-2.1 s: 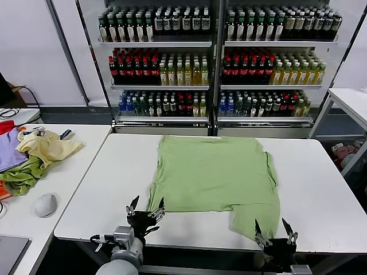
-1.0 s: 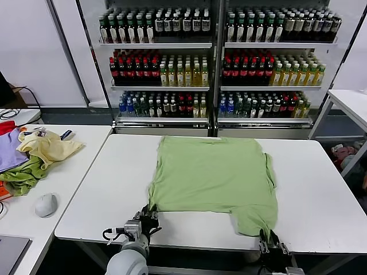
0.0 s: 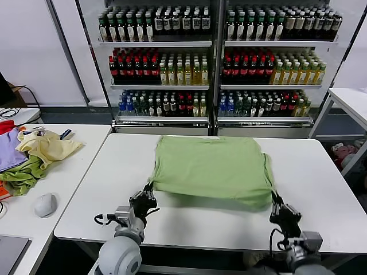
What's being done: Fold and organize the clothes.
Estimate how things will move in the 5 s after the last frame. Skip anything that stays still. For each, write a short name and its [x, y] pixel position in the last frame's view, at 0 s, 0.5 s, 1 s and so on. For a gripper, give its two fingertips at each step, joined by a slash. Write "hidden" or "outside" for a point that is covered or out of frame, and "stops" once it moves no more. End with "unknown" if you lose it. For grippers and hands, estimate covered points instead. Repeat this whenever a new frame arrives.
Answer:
green polo shirt: [213, 169] [212, 167] [211, 164] [211, 164] [212, 164] [212, 164] [212, 166] [212, 176] [212, 187] [210, 193] [210, 194]
robot's left gripper: [150, 185]/[151, 185] [156, 177]/[158, 177] [158, 176]/[159, 176] [149, 175]/[160, 177] [145, 179]/[165, 182] [150, 181]/[162, 182] [155, 185]/[157, 185] [153, 193]/[154, 193] [145, 211]/[146, 211] [126, 202]/[140, 203] [128, 179]/[151, 180]
robot's right gripper: [276, 188]/[274, 188] [273, 170]/[271, 170] [263, 163]/[261, 163] [268, 167]/[255, 169] [283, 185]/[262, 184] [277, 188]/[267, 187] [271, 188]/[269, 188] [276, 198]/[275, 198] [279, 218]/[277, 219] [288, 201]/[272, 201] [272, 167]/[250, 168]

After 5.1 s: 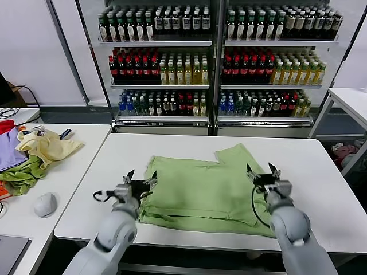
green polo shirt: [210, 194] [210, 194] [210, 194] [210, 194] [211, 194] [211, 194] [211, 198] [210, 204] [209, 206] [208, 205] [200, 204]
robot's left gripper: [132, 174]/[154, 175] [141, 157]/[161, 158] [147, 159]/[166, 160] [156, 161]/[164, 162] [158, 163]/[159, 163] [156, 158]/[157, 158] [151, 168]/[152, 168] [149, 183]/[151, 183] [138, 187]/[152, 187] [137, 196]/[155, 195] [140, 201]/[145, 201]
robot's right gripper: [268, 163]/[247, 164] [260, 148]/[241, 149] [254, 150]/[236, 150] [248, 156]/[240, 156] [245, 157]/[244, 157] [254, 151]/[253, 151] [265, 165]/[263, 165] [271, 188]/[269, 187] [281, 192]/[265, 192] [285, 194]/[260, 193] [287, 195]/[262, 194]

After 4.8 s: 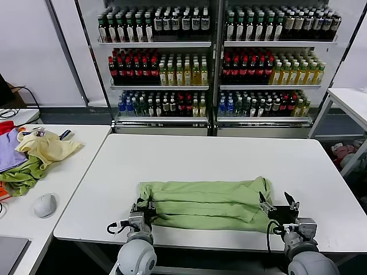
green polo shirt: [207, 205] [189, 203] [158, 197] [176, 197] [187, 198] [189, 199] [189, 199] [188, 199] [182, 195] [138, 177] [131, 169]
robot's left gripper: [140, 200]/[150, 199] [129, 198]/[131, 197] [97, 174]/[99, 174] [156, 167]/[158, 166] [201, 176]/[205, 175] [197, 177]/[213, 174] [152, 187]/[173, 184] [155, 195]/[168, 195] [159, 192]/[160, 191] [123, 165]/[125, 165] [134, 148]/[136, 147]
robot's right gripper: [286, 195]/[262, 194] [287, 194]/[262, 194] [289, 194]/[263, 194] [291, 195]/[265, 195] [289, 193]/[263, 192] [287, 190]/[261, 189] [286, 189]/[260, 189] [289, 187]/[263, 186] [290, 185]/[264, 185] [288, 182]/[263, 181] [285, 181]/[260, 180]

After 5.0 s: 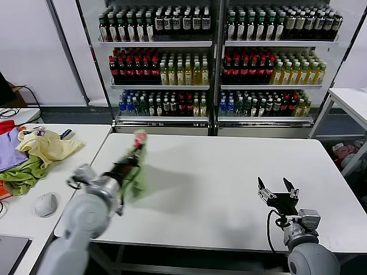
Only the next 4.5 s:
green polo shirt: [131, 169] [180, 176] [195, 183] [197, 181] [198, 179] [203, 176] [215, 172] stops
robot's left gripper: [134, 148]/[136, 147] [194, 166]/[197, 166] [205, 165]/[221, 167] [153, 169]/[175, 167] [115, 183]/[139, 179] [109, 188]/[134, 184] [114, 190]/[139, 187] [129, 192]/[154, 191] [142, 194]/[167, 195] [143, 193]/[168, 195]
robot's right gripper: [285, 181]/[260, 180] [286, 179]/[261, 178] [282, 177]/[257, 176] [254, 180]/[232, 180] [234, 183]/[214, 183] [230, 176]/[223, 176] [246, 165]/[238, 166] [269, 172]/[247, 174] [282, 190]/[257, 191] [283, 188]/[257, 190]

